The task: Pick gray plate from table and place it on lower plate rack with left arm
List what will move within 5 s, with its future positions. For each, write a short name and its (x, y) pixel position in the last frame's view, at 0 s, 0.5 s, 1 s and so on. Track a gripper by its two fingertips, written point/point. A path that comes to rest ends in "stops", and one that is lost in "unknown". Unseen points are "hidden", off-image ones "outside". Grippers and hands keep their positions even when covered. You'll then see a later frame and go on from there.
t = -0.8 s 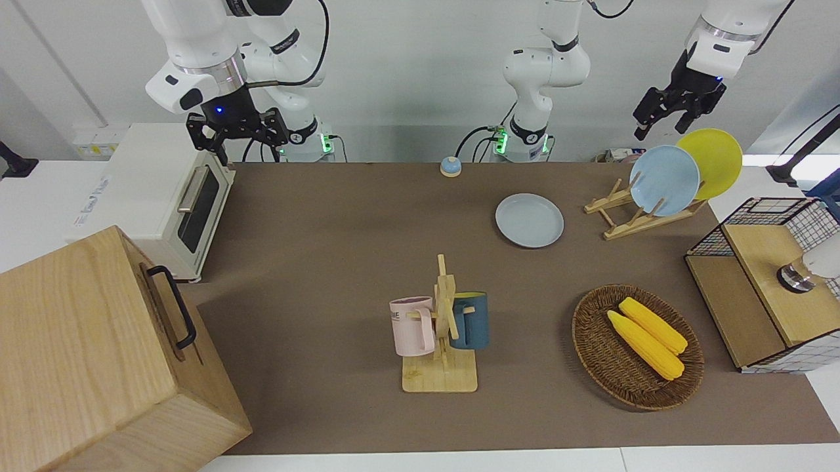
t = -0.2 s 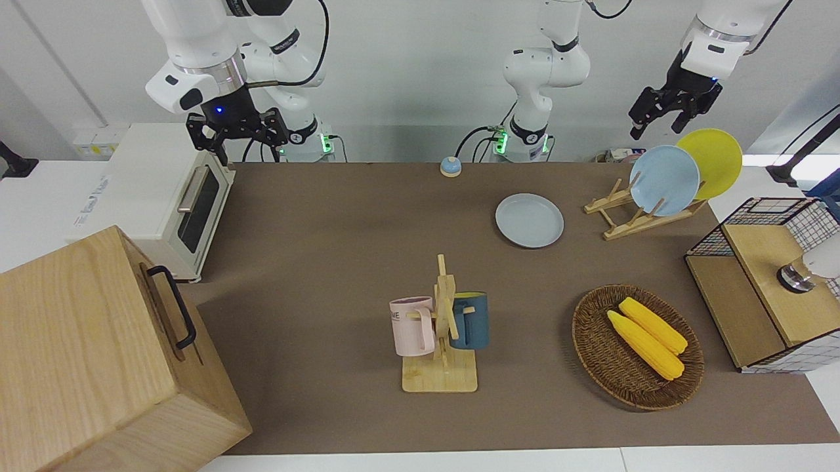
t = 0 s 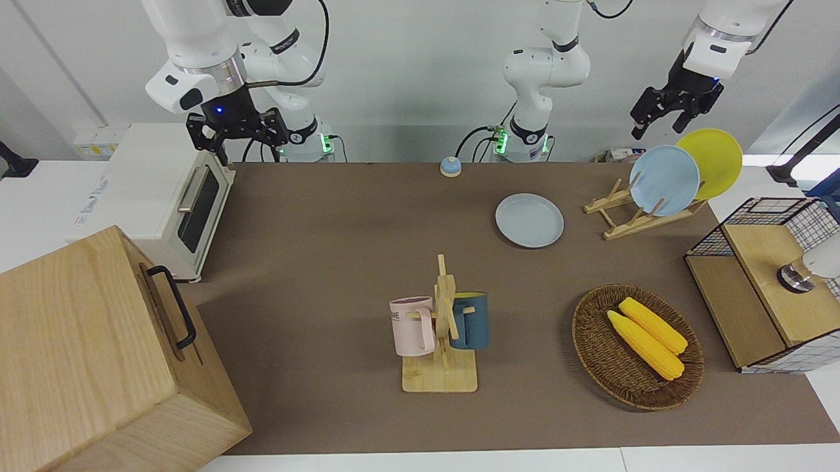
robot's left gripper: (638, 137)/(675, 130) (634, 142)/(671, 135) (601, 172)/(637, 166) (568, 202)/(599, 197) (551, 212)/(579, 207) (546, 220)/(572, 214) (547, 221)/(565, 217) (556, 220)/(558, 219) (556, 219)/(557, 219) (561, 222)/(562, 222) (570, 216)/(571, 216)

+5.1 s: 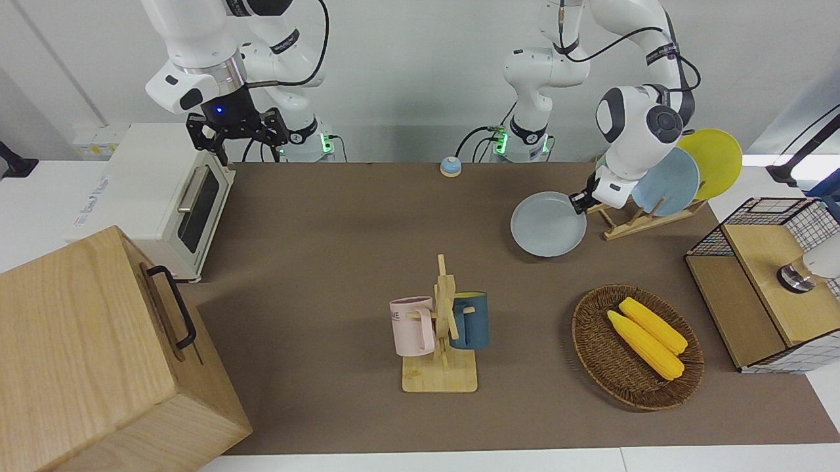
gray plate: (549, 224) (586, 204) (616, 189) (633, 183) (633, 190) (628, 198) stops
robot's left gripper: (578, 211)/(580, 210) (616, 183)/(617, 182) (649, 157)/(651, 156) (656, 153)/(657, 152) (653, 160)/(654, 158) (643, 171)/(644, 169) (633, 179)/(645, 164) (609, 192)/(633, 162) (594, 177)/(625, 152) (597, 158)/(636, 146) (593, 161)/(633, 158)

